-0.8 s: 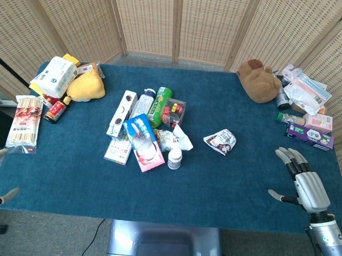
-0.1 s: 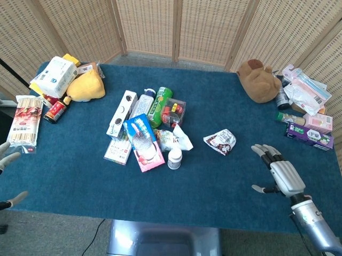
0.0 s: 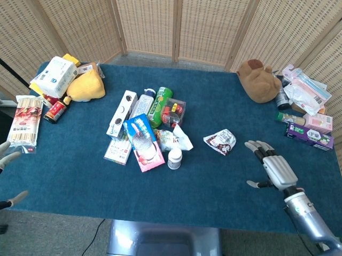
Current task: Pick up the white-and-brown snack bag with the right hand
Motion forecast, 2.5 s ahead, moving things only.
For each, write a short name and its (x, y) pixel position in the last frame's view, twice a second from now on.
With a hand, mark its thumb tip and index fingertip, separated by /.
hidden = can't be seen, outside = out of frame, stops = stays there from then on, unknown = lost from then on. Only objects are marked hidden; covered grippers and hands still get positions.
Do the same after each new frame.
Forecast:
white-and-brown snack bag: (221, 142) (221, 142) (221, 142) (221, 142) (234, 146) (239, 134)
right robot hand: (247, 182)/(245, 143) (223, 162)/(216, 127) (220, 156)/(213, 124) (221, 155)/(214, 124) (228, 153)/(224, 137) (231, 141)/(229, 123)

